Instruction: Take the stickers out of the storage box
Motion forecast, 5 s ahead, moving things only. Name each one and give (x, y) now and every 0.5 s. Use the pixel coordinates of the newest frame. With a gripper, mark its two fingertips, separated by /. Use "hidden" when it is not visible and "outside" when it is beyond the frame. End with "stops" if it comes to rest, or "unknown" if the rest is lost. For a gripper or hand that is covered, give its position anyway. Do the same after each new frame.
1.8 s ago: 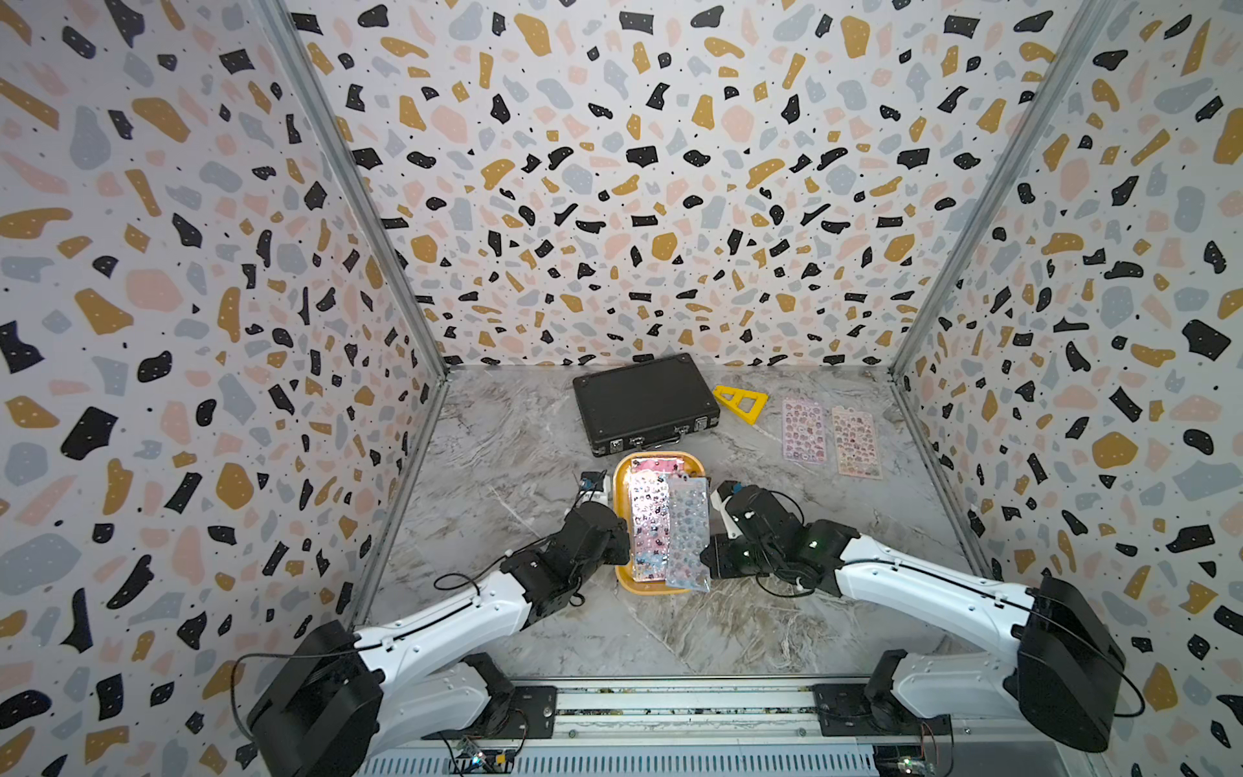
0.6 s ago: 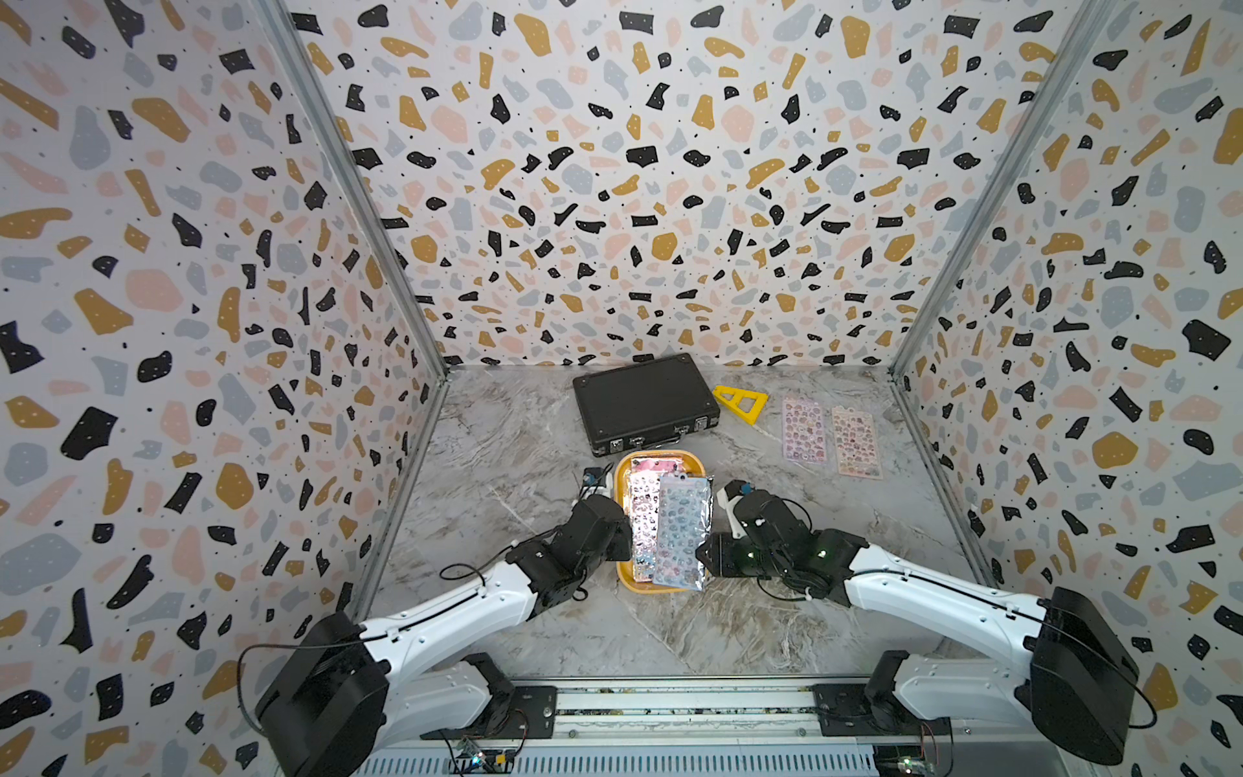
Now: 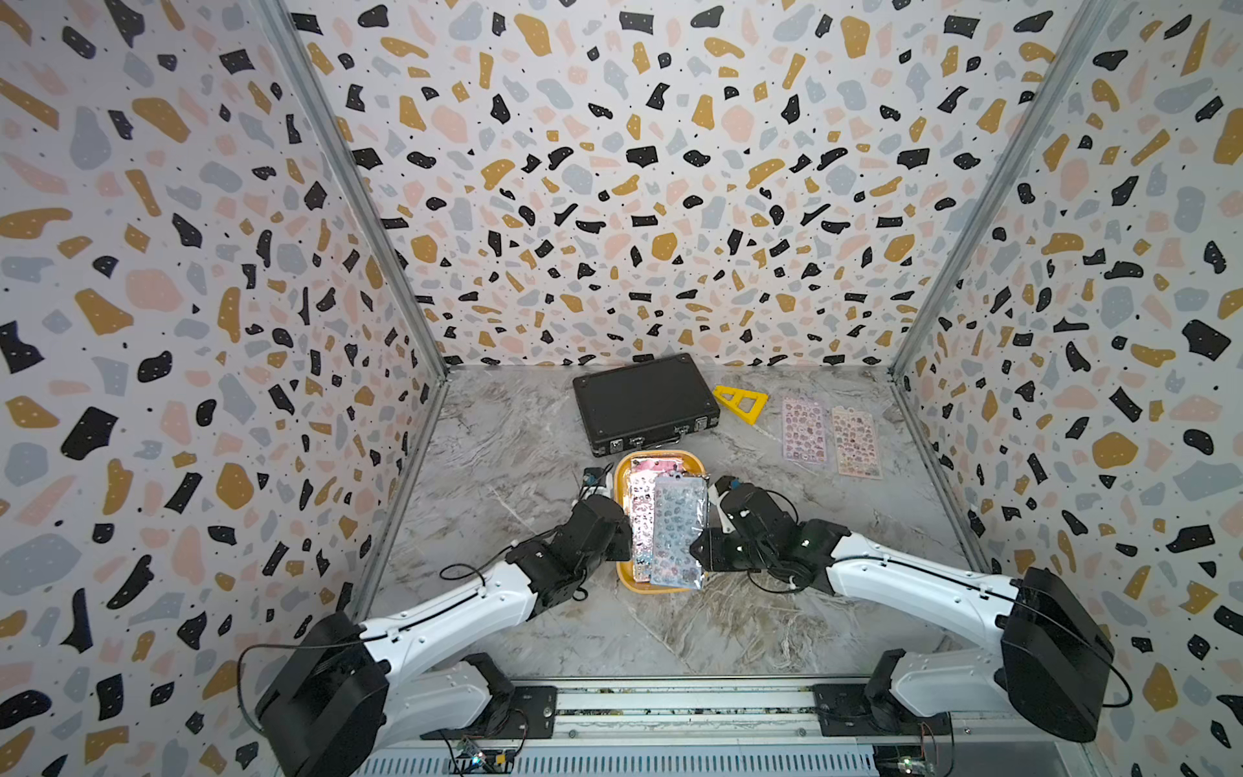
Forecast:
yellow storage box: (662, 521) (662, 521) (662, 523) (662, 522) (656, 518) (632, 516) (607, 510) (583, 504) (573, 506) (564, 505) (559, 505)
pale blue sticker sheet: (680, 530) (668, 530) (653, 526) (652, 523) (675, 505) (761, 466) (709, 493) (649, 521) (622, 530) stops
purple sticker sheet with black border: hidden (678, 524) (676, 524) (674, 526) (670, 522) (647, 522) (621, 518) (595, 513) (585, 518) (576, 514) (571, 513)
pink multicoloured sticker sheet: (656, 519) (656, 519) (656, 521) (656, 520) (652, 516) (627, 518) (603, 513) (579, 507) (571, 510) (562, 507) (557, 507)
robot's left gripper: (620, 520)/(621, 520) (620, 520)/(621, 520) (620, 521)/(622, 521) (620, 521)/(622, 521) (617, 517)/(619, 517) (591, 520)/(592, 519) (555, 517)/(557, 516) (524, 514)/(527, 513) (527, 510)/(529, 509) (511, 512)/(513, 511) (512, 513)/(514, 512)
robot's right gripper: (690, 550)/(702, 550) (681, 553)/(690, 553) (664, 545)/(672, 546) (659, 550)/(660, 550) (670, 537)/(671, 537) (762, 495)/(763, 495) (715, 529)/(716, 530) (645, 547)/(646, 548) (632, 550)/(635, 552) (618, 542)/(629, 547) (620, 546)/(640, 549)

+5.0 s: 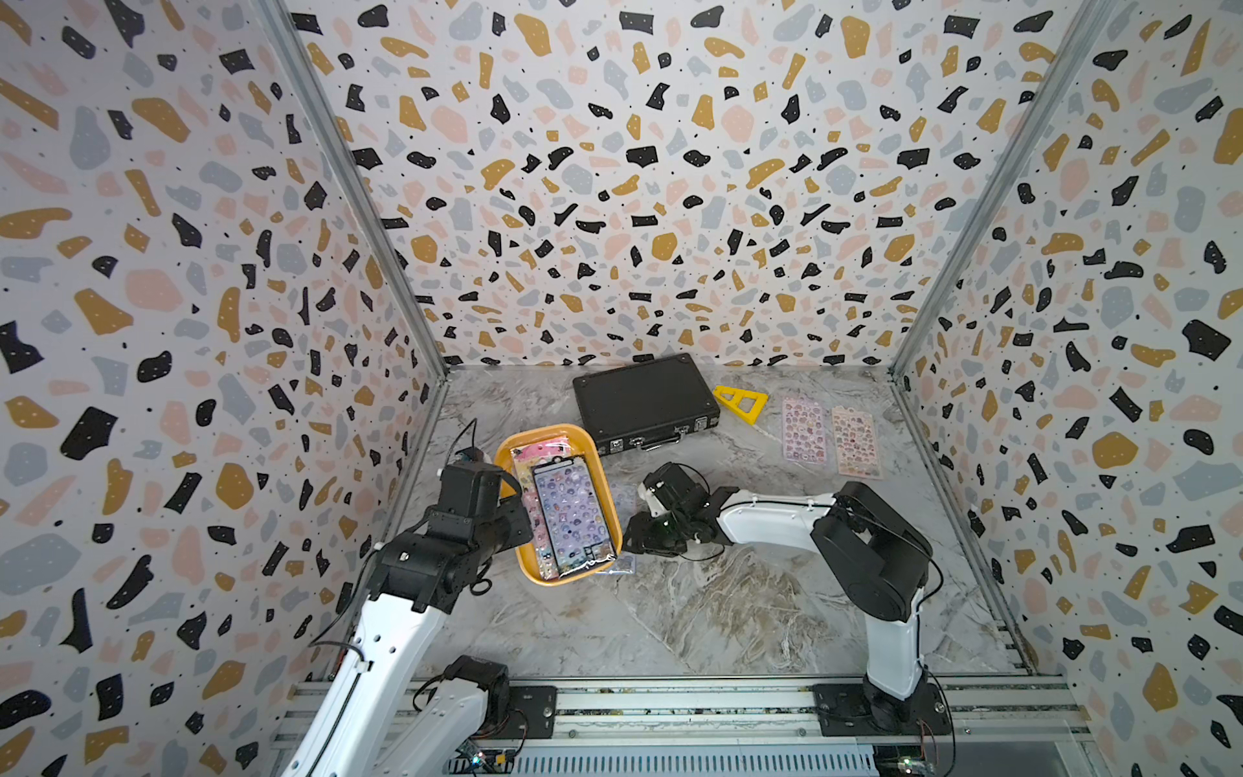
robot's right gripper: (620, 546)/(640, 549) (641, 540)/(662, 538) (639, 527)/(652, 524) (619, 562)/(637, 558) (614, 572)/(631, 569) (603, 568)/(619, 566) stops

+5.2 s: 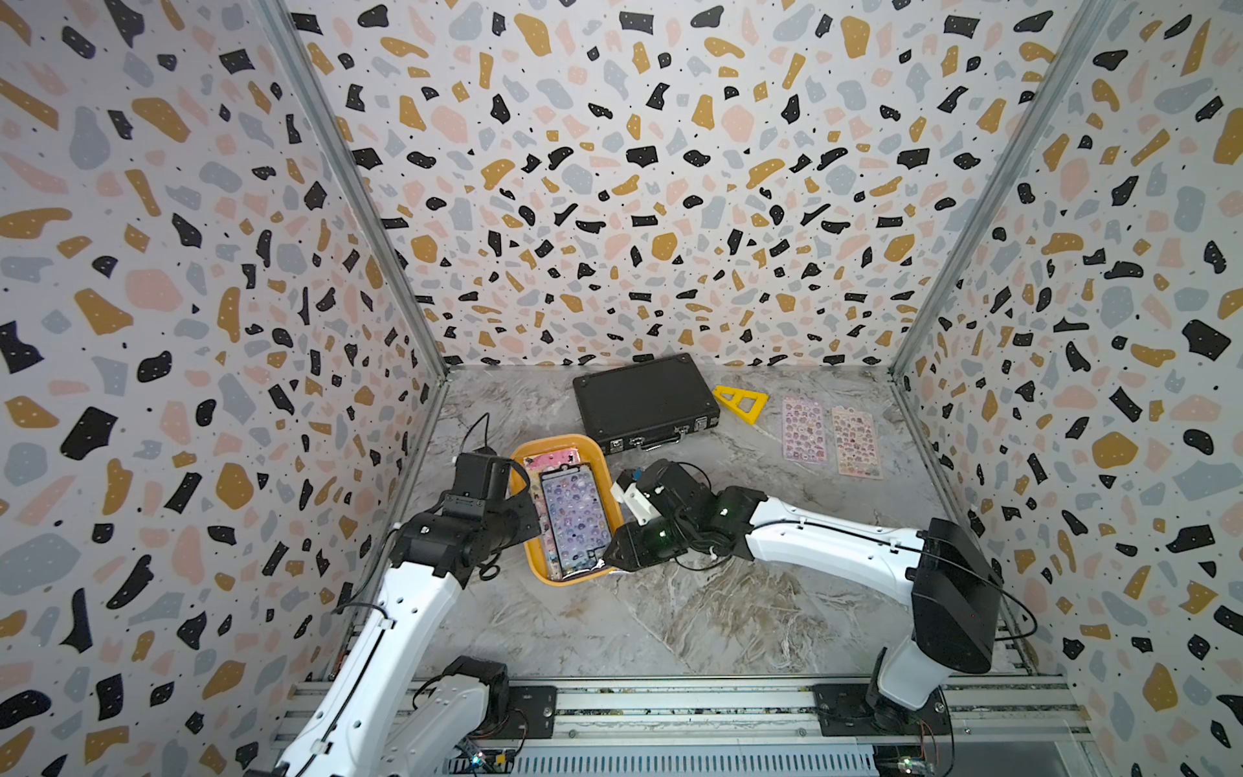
yellow storage box: (567, 509) (590, 518) (606, 524) stops
purple sticker sheet with black border: (577, 519) (595, 527) (612, 532) (611, 528) (612, 524) (613, 523) (614, 523) (608, 524) (598, 536) stops
pink multicoloured sticker sheet: (567, 513) (588, 520) (606, 523) stops
robot's left gripper: (525, 516)/(527, 515) (547, 518)/(549, 517) (565, 534)/(567, 534) stops
robot's right gripper: (603, 561)/(618, 557) (612, 543)/(630, 536) (642, 547)/(667, 537) (648, 542)/(673, 533) (642, 542)/(666, 534) (614, 544)/(643, 532) (616, 540)/(645, 529) (607, 551)/(629, 543) (610, 551)/(627, 547) (609, 552)/(632, 548) (603, 560)/(633, 552)

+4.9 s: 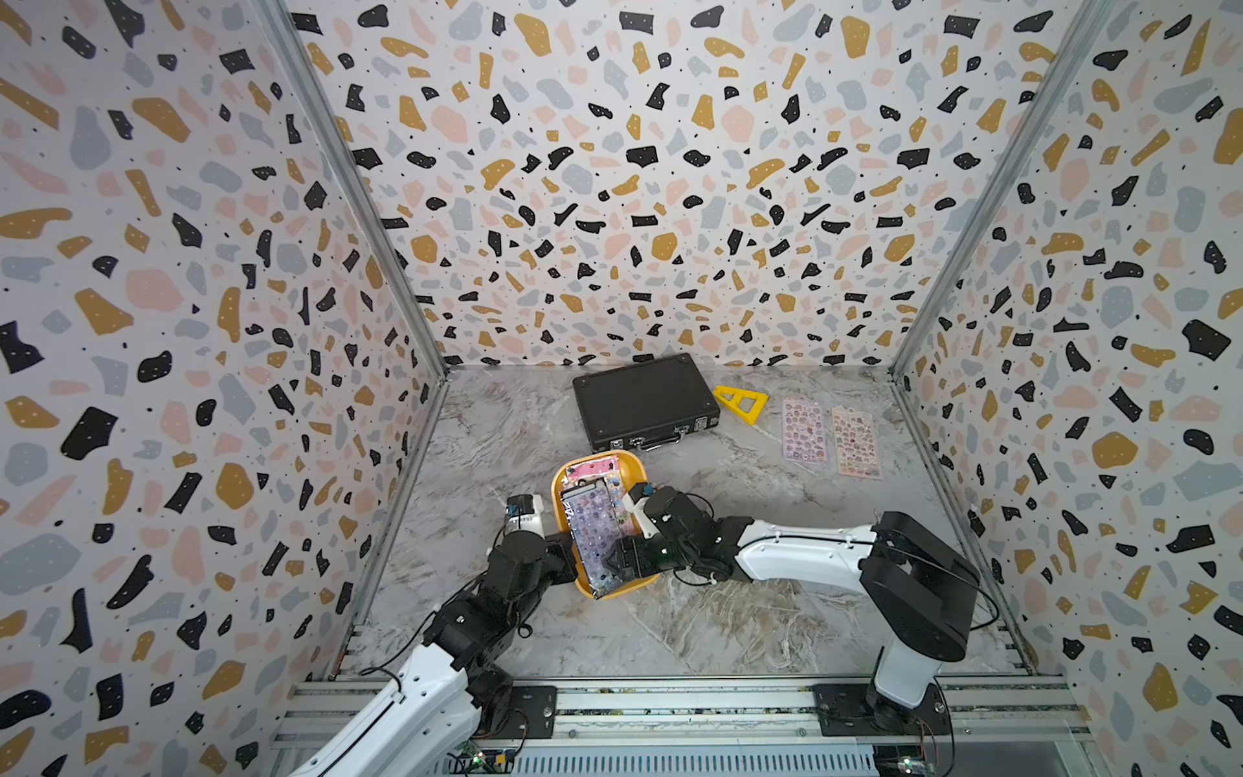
yellow storage box: (610, 524) (608, 524) (605, 524) (573, 522) (538, 518) (534, 518) (537, 519) (538, 519) (544, 520) (578, 523) (594, 524)
purple sticker sheet with black border: (600, 536) (600, 538) (604, 547) (627, 529) (677, 521) (670, 529) stops
pink multicoloured sticker sheet: (604, 521) (604, 521) (602, 521) (571, 519) (536, 515) (532, 516) (535, 517) (536, 517) (542, 518) (578, 520) (593, 521)
robot's left gripper: (569, 534)/(571, 534) (569, 534)/(571, 534) (567, 535)/(569, 534) (542, 539)/(544, 538) (502, 544)/(504, 543) (501, 547)/(503, 546) (504, 547)/(505, 546) (504, 547)/(506, 546) (505, 547)/(507, 546) (544, 538)/(546, 537) (561, 538)/(562, 537)
robot's right gripper: (604, 561)/(633, 553) (599, 562)/(625, 553) (611, 560)/(616, 560) (612, 561)/(614, 560) (693, 514)/(695, 515) (670, 540)/(672, 541) (668, 537)/(674, 541) (668, 532)/(682, 539) (681, 535)/(703, 539) (640, 544)/(661, 536) (603, 556)/(633, 539)

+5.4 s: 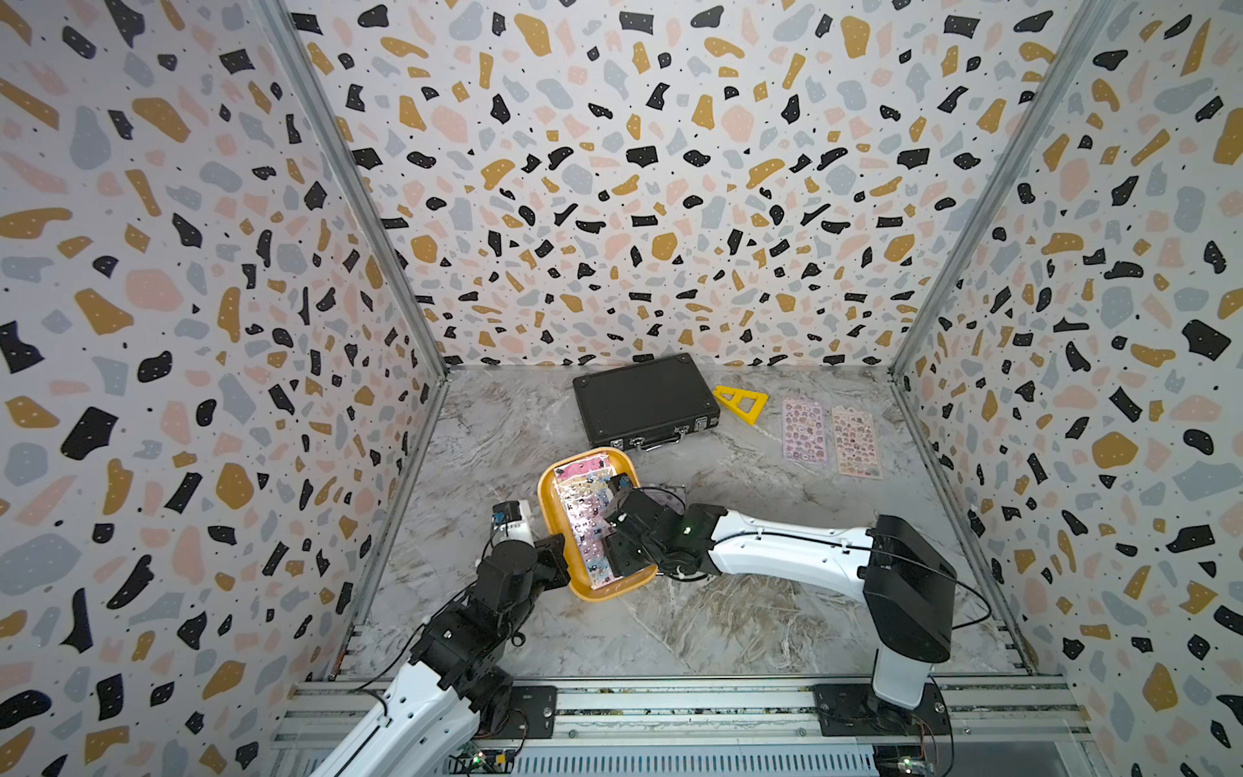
yellow storage box: (598, 524) (598, 524) (599, 524) (603, 525) (605, 527) (599, 531) (597, 535) (597, 537) (579, 530) (564, 530) (568, 527)
pink multicoloured sticker sheet: (596, 521) (596, 522) (597, 529) (601, 534) (603, 542) (597, 551) (595, 556) (606, 555) (657, 543) (735, 529) (726, 533)
green sticker sheet: hidden hidden hidden (604, 521) (605, 524) (599, 529) (597, 533) (597, 534) (581, 527) (564, 528) (570, 525)
robot's left gripper: (561, 537)/(563, 537) (561, 537)/(563, 537) (563, 538)/(564, 537) (568, 536)/(569, 536) (570, 541)/(572, 540) (563, 548)/(564, 547) (562, 552)/(564, 551) (562, 552)/(564, 551) (544, 547)/(546, 547) (526, 552)/(528, 551) (532, 548)/(533, 547)
robot's right gripper: (606, 550)/(637, 536) (608, 554)/(630, 545) (610, 557)/(627, 552) (618, 561)/(632, 558) (620, 566)/(632, 565) (614, 567)/(622, 569) (612, 571)/(618, 572) (618, 569)/(619, 569) (680, 552)/(681, 552) (748, 538)/(749, 539) (741, 548)/(745, 551)

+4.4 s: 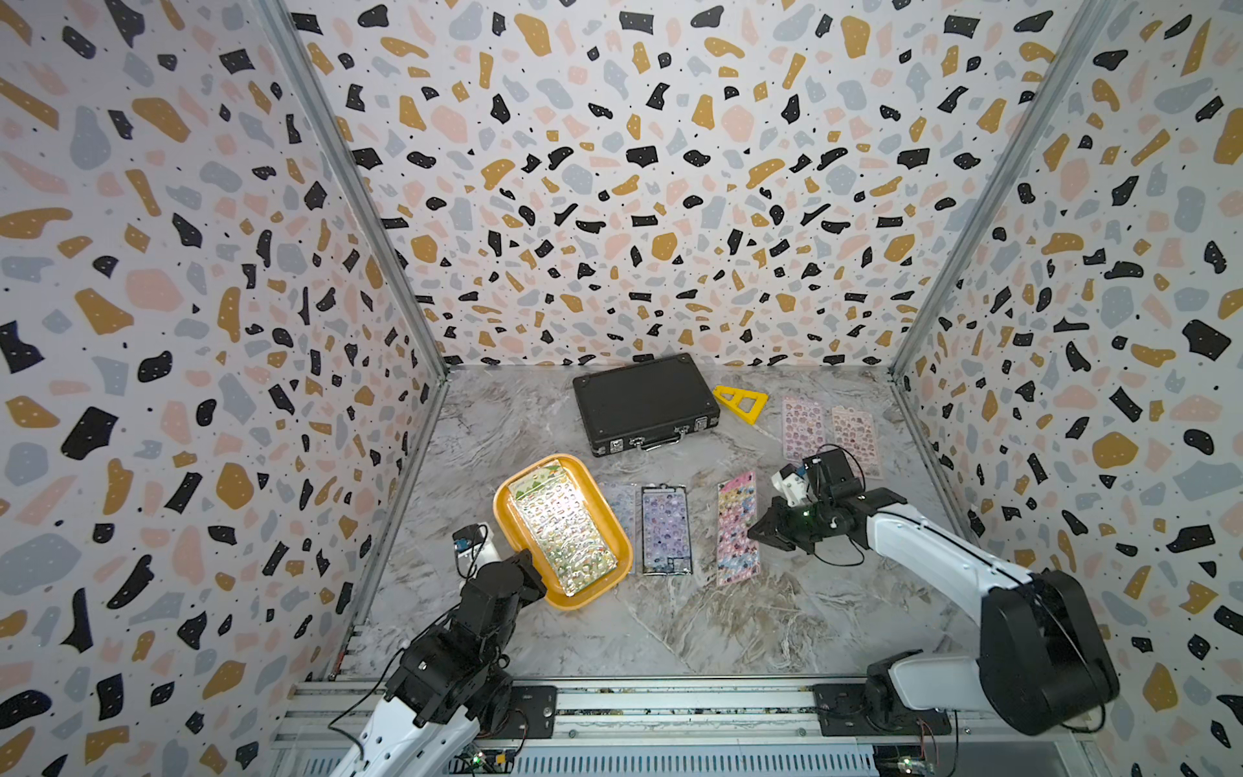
yellow storage box: (563, 530) (568, 527) (574, 527) (581, 529) (588, 530) (593, 529) stops
green sticker sheet: (563, 528) (569, 525) (576, 525) (583, 526) (590, 526) (594, 526) stops
robot's left gripper: (527, 553)/(529, 552) (530, 547)/(532, 546) (534, 547)/(536, 546) (536, 548)/(538, 547) (557, 545)/(559, 544) stops
robot's right gripper: (748, 535)/(749, 535) (743, 549)/(745, 551) (737, 541)/(746, 546) (755, 535)/(773, 542) (661, 546)/(683, 535) (610, 550)/(640, 534) (612, 542)/(644, 528) (605, 549)/(635, 536) (608, 555)/(630, 545) (614, 550)/(638, 541) (606, 540)/(638, 527)

